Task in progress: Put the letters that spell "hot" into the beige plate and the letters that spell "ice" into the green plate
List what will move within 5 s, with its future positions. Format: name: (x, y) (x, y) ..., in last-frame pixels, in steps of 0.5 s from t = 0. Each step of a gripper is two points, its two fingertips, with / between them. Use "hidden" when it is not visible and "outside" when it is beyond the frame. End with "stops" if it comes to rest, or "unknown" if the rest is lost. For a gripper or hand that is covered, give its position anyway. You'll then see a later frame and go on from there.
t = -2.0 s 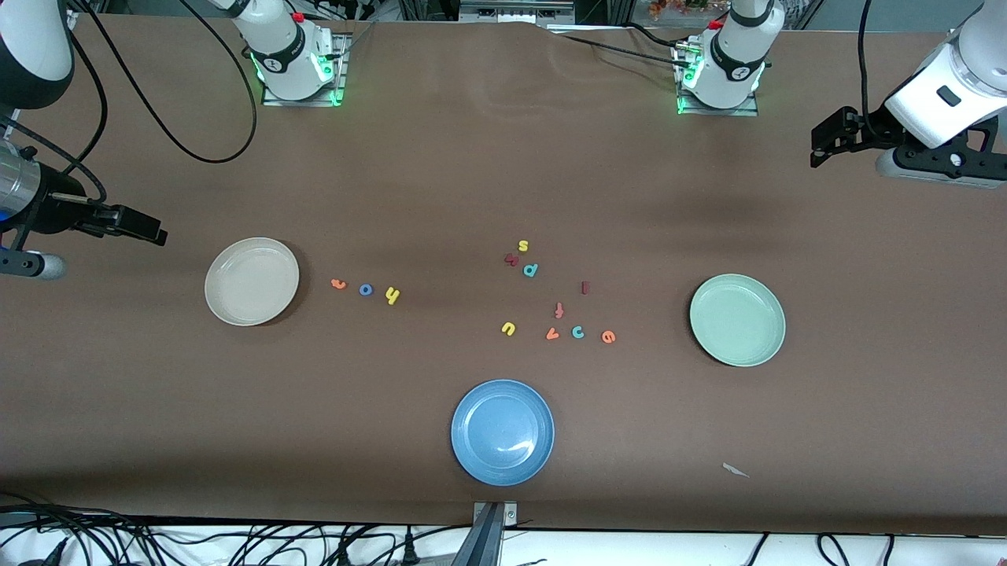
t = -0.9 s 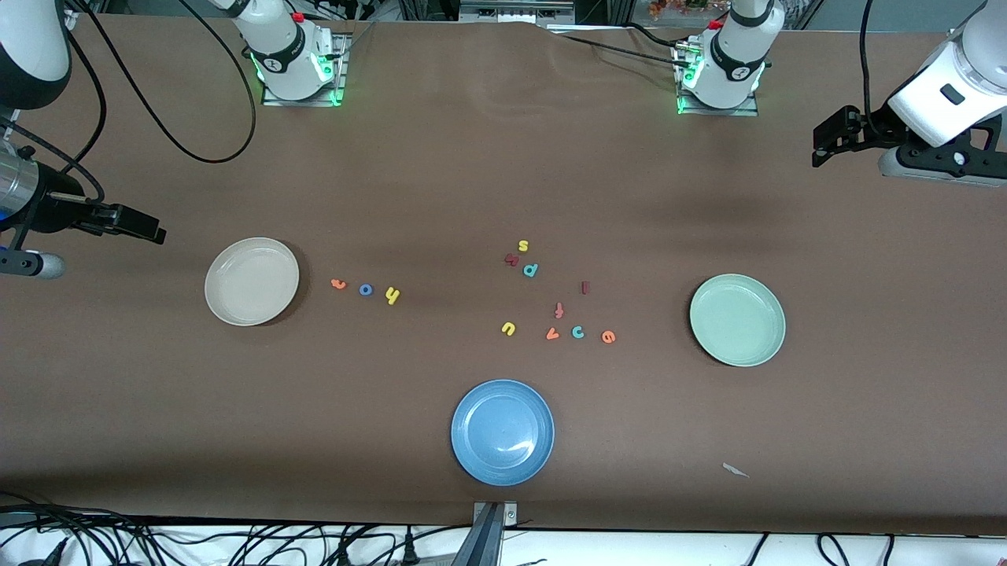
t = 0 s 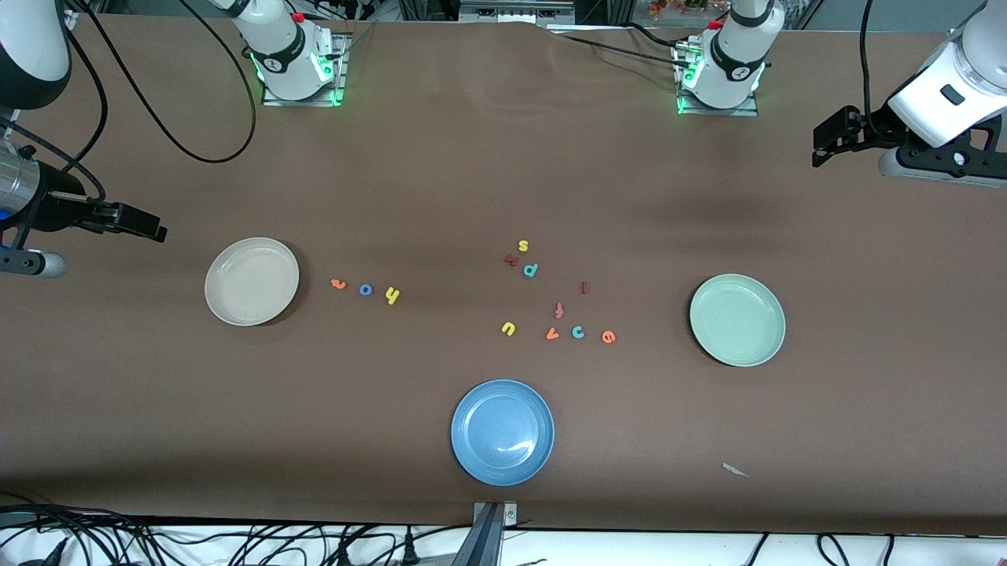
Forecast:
robot's right gripper: (107, 229)/(162, 236) (108, 228)/(163, 235) (108, 228)/(163, 236) (107, 228)/(162, 236) (107, 228)/(162, 236) (107, 228)/(162, 236) (107, 228)/(162, 236) (107, 228)/(162, 236) (107, 228)/(162, 236) (105, 228)/(161, 236) (169, 233)/(223, 240)

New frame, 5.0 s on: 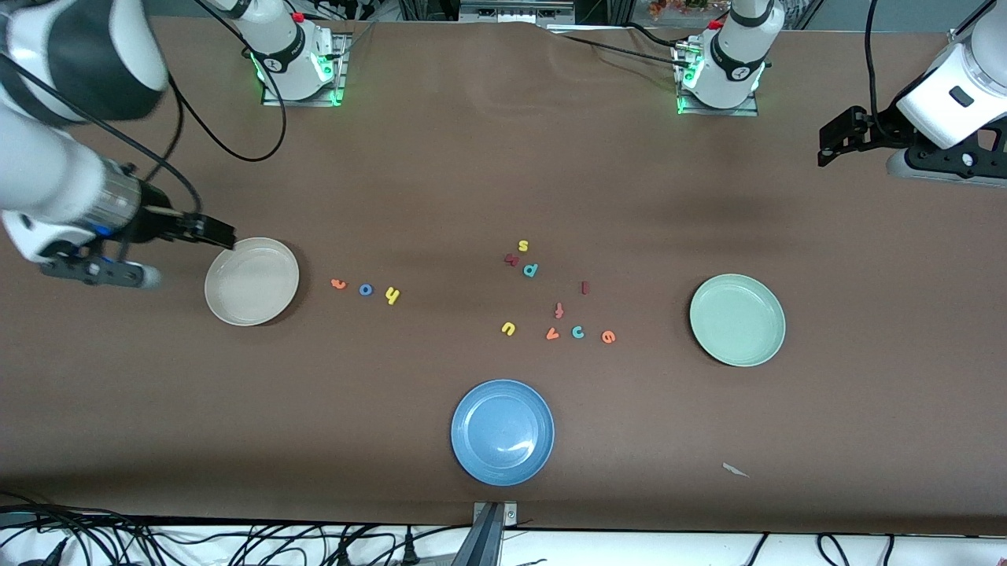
robot's left gripper: (821, 160)/(884, 168) (819, 158)/(882, 166) (812, 163)/(874, 171) (731, 187)/(785, 201) (655, 225)/(704, 242) (607, 265)/(649, 282) (602, 275)/(645, 288) (598, 279)/(640, 292) (590, 282)/(630, 296) (576, 285)/(612, 297) (578, 284)/(598, 291)
robot's right gripper: (175, 236)/(229, 243) (275, 262)/(326, 261) (297, 272)/(342, 263) (309, 283)/(347, 271) (317, 278)/(346, 269) (322, 288)/(348, 280) (327, 290)/(351, 283) (332, 290)/(348, 285) (333, 291)/(345, 287) (324, 294)/(337, 291) (256, 292)/(270, 289)

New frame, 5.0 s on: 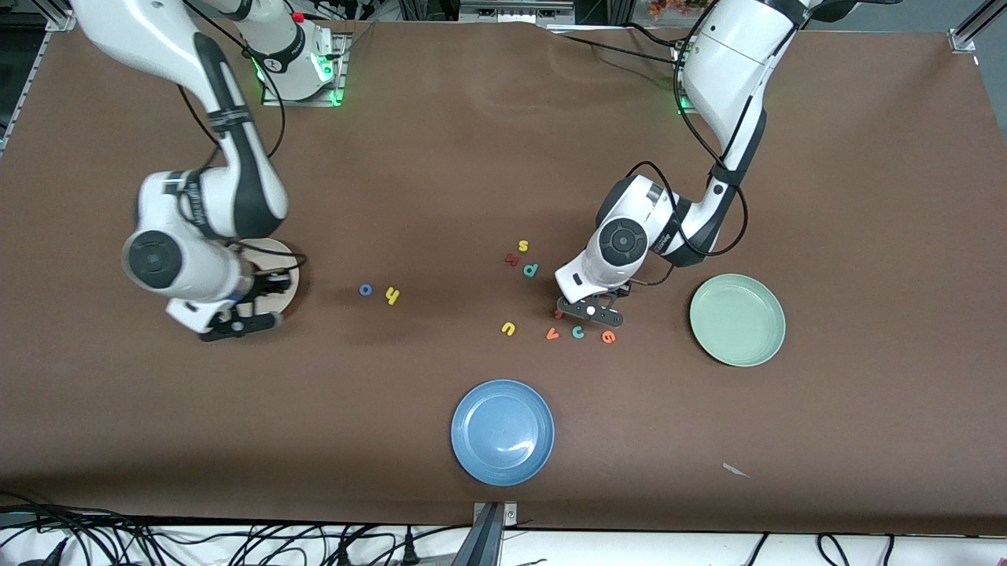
robot's left gripper: (577, 284)/(599, 291) (585, 288)/(589, 289) (604, 288)/(608, 289) (684, 295)/(689, 297) (737, 314)/(742, 316) (731, 330)/(739, 333) (709, 324)/(746, 340) (646, 316)/(686, 342) (604, 312)/(639, 340) (598, 327)/(631, 346) (600, 330)/(625, 343)
robot's right gripper: (264, 292)/(278, 289) (213, 281)/(227, 279) (214, 283)/(240, 278) (229, 287)/(274, 283) (311, 282)/(353, 285) (342, 285)/(377, 290) (350, 285)/(372, 289) (354, 287)/(374, 290) (360, 288)/(371, 289) (312, 281)/(324, 283) (243, 266)/(256, 266)

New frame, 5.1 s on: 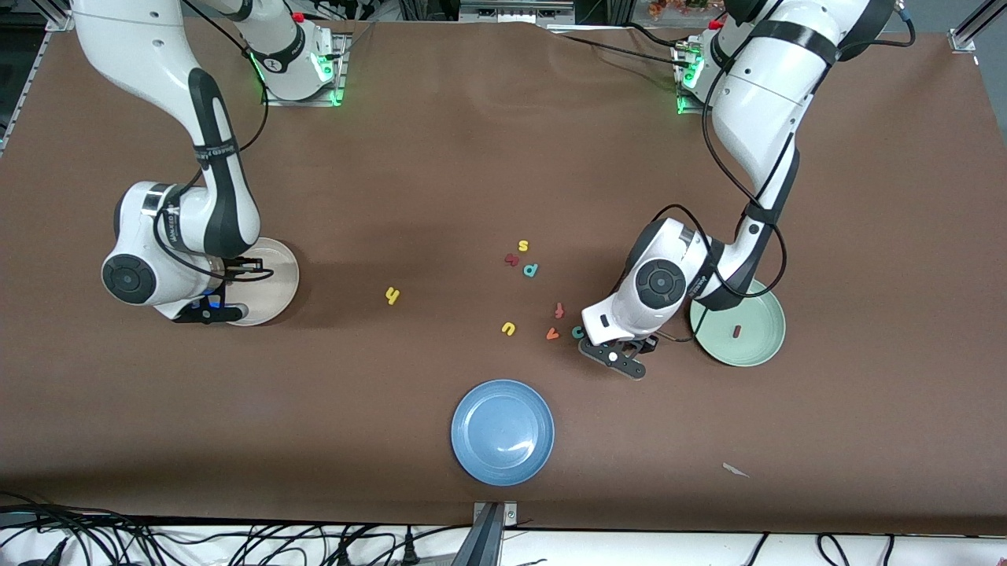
yellow letter h: (392, 294) (392, 294) (392, 294) (392, 294) hidden hidden hidden hidden hidden hidden (283, 272)
robot's left gripper: (599, 332)/(623, 344) (600, 336)/(617, 345) (597, 337)/(608, 342) (628, 334)/(640, 339) (701, 328)/(712, 332) (710, 318)/(735, 325) (665, 302)/(706, 319) (597, 294)/(640, 310) (571, 322)/(610, 337) (558, 322)/(586, 330) (562, 324)/(587, 330)
robot's right gripper: (241, 264)/(254, 264) (225, 270)/(259, 268) (281, 279)/(323, 281) (331, 287)/(370, 298) (365, 282)/(397, 301) (378, 286)/(404, 304) (386, 292)/(398, 300) (381, 292)/(391, 299) (324, 282)/(335, 287) (256, 271)/(268, 273) (250, 272)/(277, 277)

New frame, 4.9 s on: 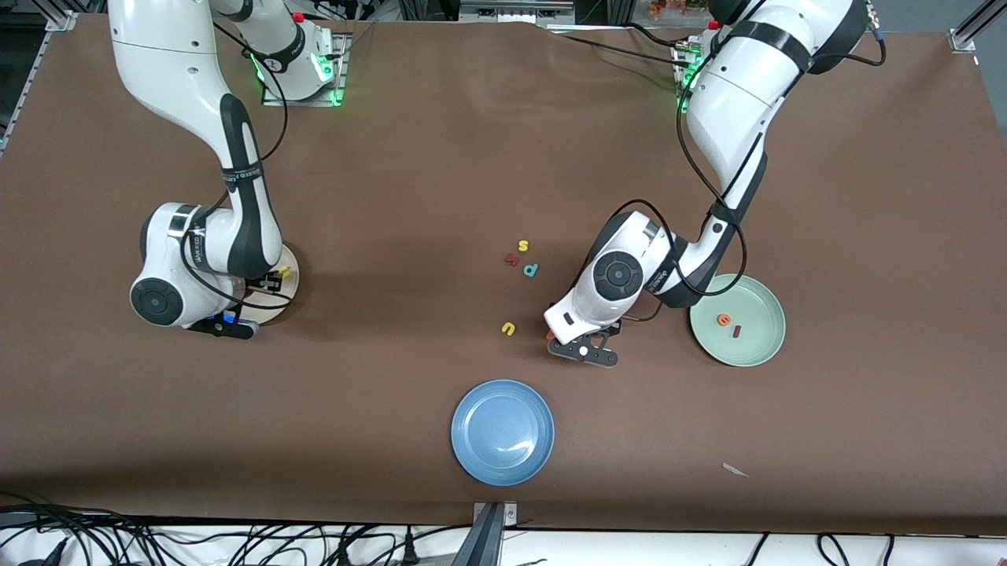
robot's left gripper: (562, 324)/(587, 330) (567, 326)/(584, 330) (570, 326)/(581, 329) (585, 337)/(596, 339) (653, 332)/(664, 335) (708, 318)/(718, 321) (733, 305)/(744, 308) (724, 302)/(758, 311) (729, 294)/(775, 309) (775, 287)/(832, 305) (827, 258)/(891, 277)
robot's right gripper: (255, 271)/(275, 275) (210, 275)/(256, 283) (146, 265)/(200, 275) (120, 258)/(176, 268) (102, 257)/(158, 268) (62, 256)/(123, 266) (51, 248)/(111, 259) (59, 247)/(119, 256) (63, 247)/(124, 256) (68, 244)/(129, 252) (71, 242)/(131, 251)

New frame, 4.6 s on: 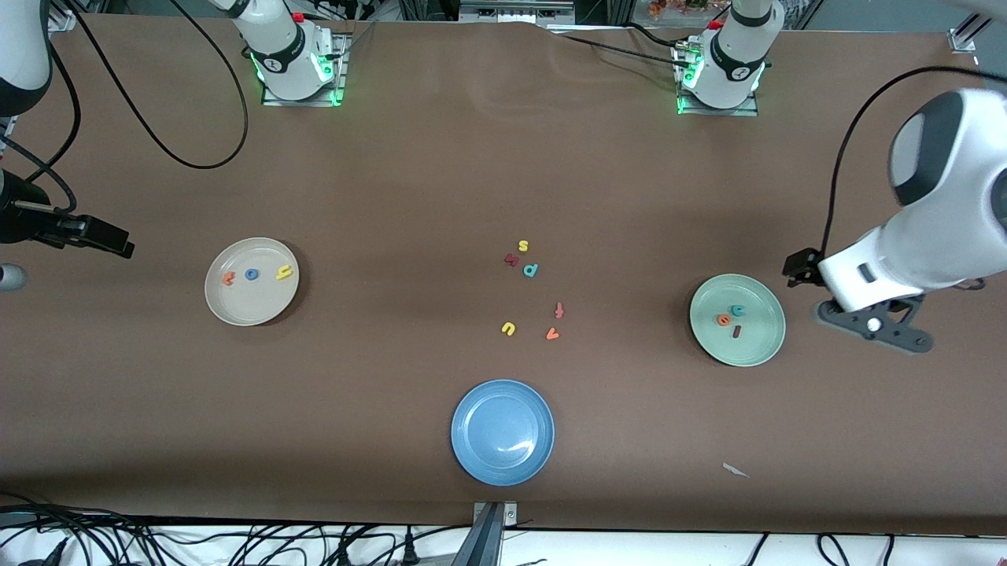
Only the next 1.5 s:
robot's left gripper: (791, 280)/(850, 300) (835, 244)/(900, 261) (835, 209)/(900, 224) (840, 205)/(905, 219)

